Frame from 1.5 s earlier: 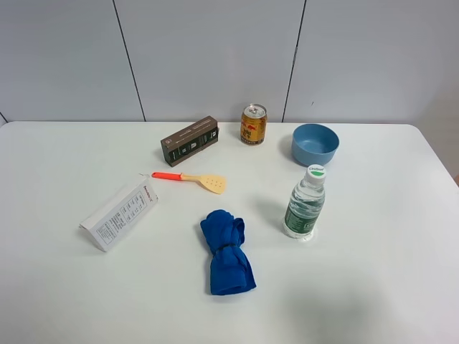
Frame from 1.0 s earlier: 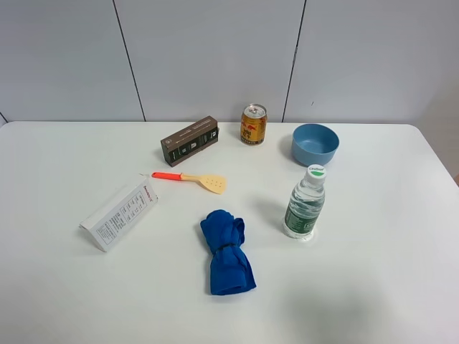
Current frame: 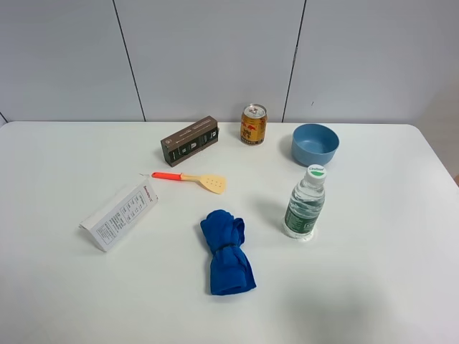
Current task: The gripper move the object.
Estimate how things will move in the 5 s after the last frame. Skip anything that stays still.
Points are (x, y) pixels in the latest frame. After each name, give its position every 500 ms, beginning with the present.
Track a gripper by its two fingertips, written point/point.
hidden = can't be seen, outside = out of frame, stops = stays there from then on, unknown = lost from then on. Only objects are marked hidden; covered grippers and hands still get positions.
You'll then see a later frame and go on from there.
black robot gripper: outside outside (75, 127)/(75, 133) (173, 142)/(173, 148) (230, 188)/(231, 194) (236, 217)/(239, 222) (232, 227)/(248, 233) (206, 227)/(251, 226) (201, 232)/(252, 229) (204, 236)/(256, 233) (204, 246)/(259, 239)

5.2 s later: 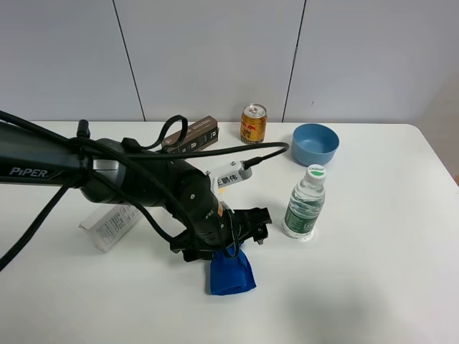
rolled blue cloth: (227, 252) (227, 252) (227, 252) (227, 252) (227, 250) (228, 221) (201, 163) (143, 104) (113, 97) (115, 143) (117, 155)
black robot gripper: (203, 255)/(260, 242) (199, 266)/(256, 253) (200, 267)/(253, 255) (201, 268)/(251, 258) (206, 262)/(243, 255) (215, 227)/(239, 227) (191, 164)/(212, 171) (133, 106)/(149, 115) (104, 98)/(118, 108) (108, 143)/(121, 155) (109, 151)/(125, 163)

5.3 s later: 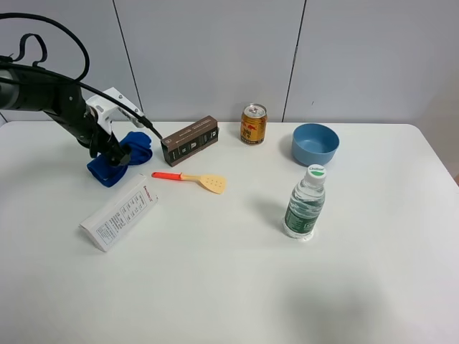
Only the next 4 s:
black robot gripper: (110, 150)/(128, 162) (95, 99)/(113, 106) (71, 47)/(83, 57) outside outside outside outside outside outside

